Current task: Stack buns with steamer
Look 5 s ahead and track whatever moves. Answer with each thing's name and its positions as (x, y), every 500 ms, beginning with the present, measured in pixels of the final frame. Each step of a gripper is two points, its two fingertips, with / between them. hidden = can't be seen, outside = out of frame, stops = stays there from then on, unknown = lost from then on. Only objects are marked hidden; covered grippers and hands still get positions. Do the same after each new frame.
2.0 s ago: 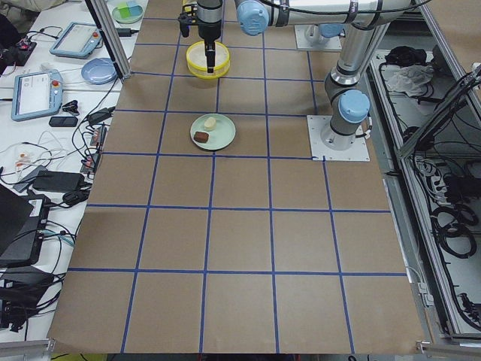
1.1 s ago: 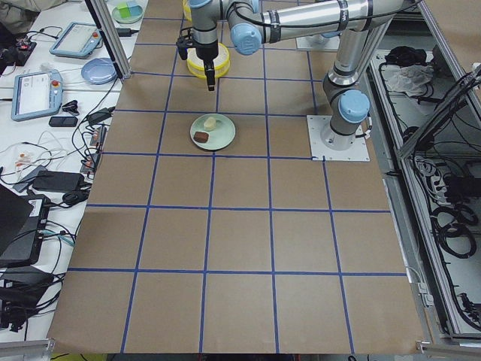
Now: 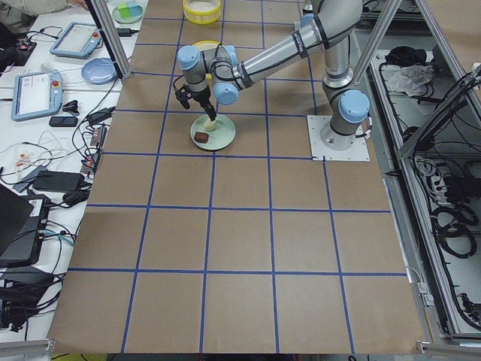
white bun: (210, 123) (209, 123) (208, 123) (200, 109) (191, 82) (196, 60) hidden hidden hidden hidden hidden
yellow steamer tier: (202, 9) (202, 9) (202, 9) (202, 9) (202, 9) (203, 8) (204, 6) (204, 3) (201, 4) (194, 11) (194, 24)
robot's left gripper: (213, 121)/(204, 108) (212, 126)/(204, 114) (212, 127)/(208, 122) (199, 116)/(198, 115) (191, 78)/(190, 76) (196, 55)/(196, 54) (207, 61)/(206, 59) (210, 63)/(205, 54) (204, 57)/(197, 42) (187, 79)/(184, 62) (184, 114)/(187, 98)
robot's right gripper: outside outside outside outside outside outside outside outside outside outside (200, 16)/(200, 15)

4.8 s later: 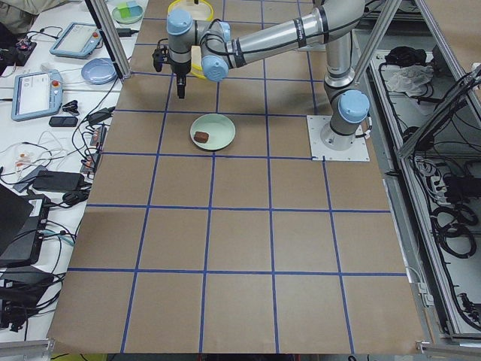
brown bun: (201, 137) (201, 137) (201, 137) (201, 137) (201, 137) (197, 135) (193, 134) (190, 132) (190, 104) (190, 76) (191, 53)
yellow steamer tier: (191, 14) (197, 34) (201, 43) (202, 44) (203, 46) (205, 47) (207, 49) stops
robot's left gripper: (183, 98)/(183, 81) (187, 129)/(192, 113) (192, 141)/(199, 127) (196, 142)/(202, 128) (201, 140)/(203, 133) (198, 136)/(198, 134) (192, 134)/(193, 132) (191, 133)/(191, 131) (187, 127)/(187, 126) (185, 85)/(184, 83) (192, 52)/(191, 51)
robot's right gripper: (197, 5)/(198, 4) (205, 26)/(206, 25) (209, 31)/(210, 30) (211, 33)/(212, 32) (212, 32)/(212, 31) (213, 34)/(214, 33) (216, 35)/(217, 34) (214, 37)/(217, 31) (207, 24)/(214, 14) outside outside

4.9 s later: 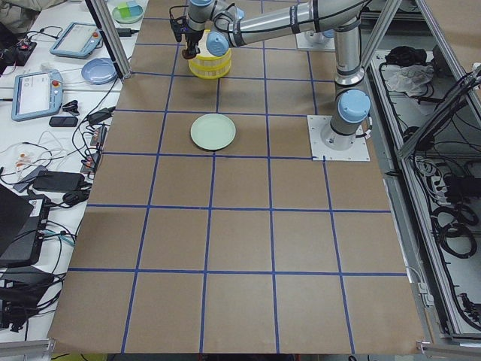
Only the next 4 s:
brown bun: (189, 53) (201, 51) (206, 48) (208, 46) stops
robot's left gripper: (190, 56)/(189, 54) (202, 48)/(201, 47) (209, 54)/(205, 46) (210, 51)/(202, 35) (192, 62)/(188, 45) (196, 82)/(194, 65) (214, 78)/(213, 63) (221, 74)/(218, 58) (221, 73)/(219, 58)

